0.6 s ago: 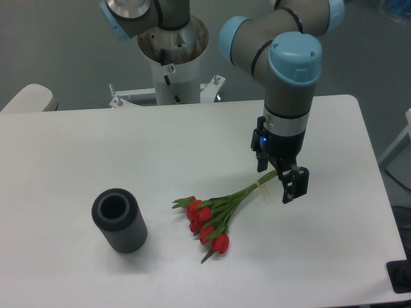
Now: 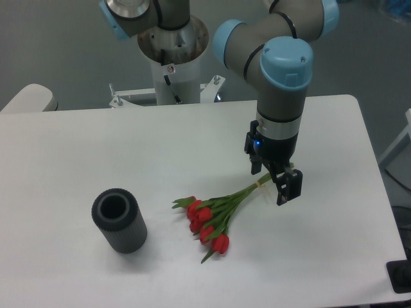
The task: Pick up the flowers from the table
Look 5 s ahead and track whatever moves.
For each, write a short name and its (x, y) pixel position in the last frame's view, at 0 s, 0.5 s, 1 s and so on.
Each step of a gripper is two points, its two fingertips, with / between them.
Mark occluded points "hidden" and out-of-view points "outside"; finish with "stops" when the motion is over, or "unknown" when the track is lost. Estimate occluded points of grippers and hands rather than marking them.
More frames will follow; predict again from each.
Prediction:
bouquet of red tulips: (225, 207) (225, 207) (225, 207) (225, 207) (225, 207) (225, 207) (225, 207) (225, 207) (224, 207) (224, 208) (213, 218)
gripper: (280, 202)/(256, 174) (276, 194)/(249, 170) (261, 193)/(233, 171) (251, 196)/(225, 175) (244, 202)/(217, 183) (242, 209)/(216, 190) (240, 211)/(215, 191) (235, 212)/(216, 197) (230, 209)/(221, 202) (231, 210)/(224, 204) (228, 216)/(221, 210)

